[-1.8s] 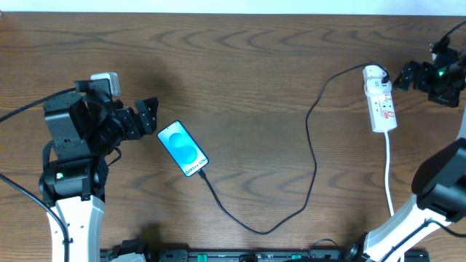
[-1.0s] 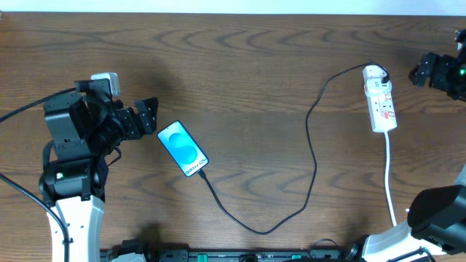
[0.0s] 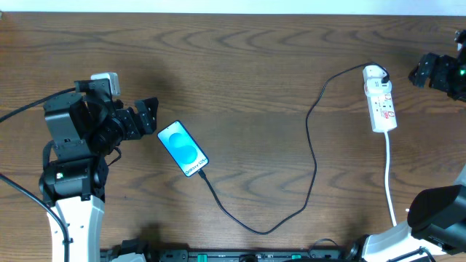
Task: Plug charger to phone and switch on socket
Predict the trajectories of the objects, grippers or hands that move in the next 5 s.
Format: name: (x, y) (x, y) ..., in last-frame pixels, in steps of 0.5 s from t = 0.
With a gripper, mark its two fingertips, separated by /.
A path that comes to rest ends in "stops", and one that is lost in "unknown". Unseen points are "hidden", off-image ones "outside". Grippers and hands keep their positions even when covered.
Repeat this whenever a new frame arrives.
robot's left gripper: (123, 101)/(156, 100) (123, 101)/(156, 100) (123, 101)/(156, 100) (118, 102)/(154, 102) (119, 119)/(158, 121) (119, 128)/(158, 131) (122, 135)/(160, 138) (123, 148)/(159, 148) (119, 149)/(155, 147) (126, 148)/(162, 149) (130, 147)/(166, 150)

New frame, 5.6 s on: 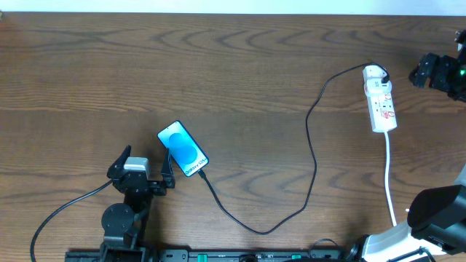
robot's right gripper: (415, 72)/(455, 86) (415, 72)/(455, 86) (415, 72)/(455, 86) (415, 71)/(456, 85) (428, 58)/outside (408, 64)/(452, 70) (376, 82)/(420, 78) (352, 109)/(396, 101) (340, 132)/(383, 124) (340, 142)/(383, 138) (341, 146)/(383, 146)

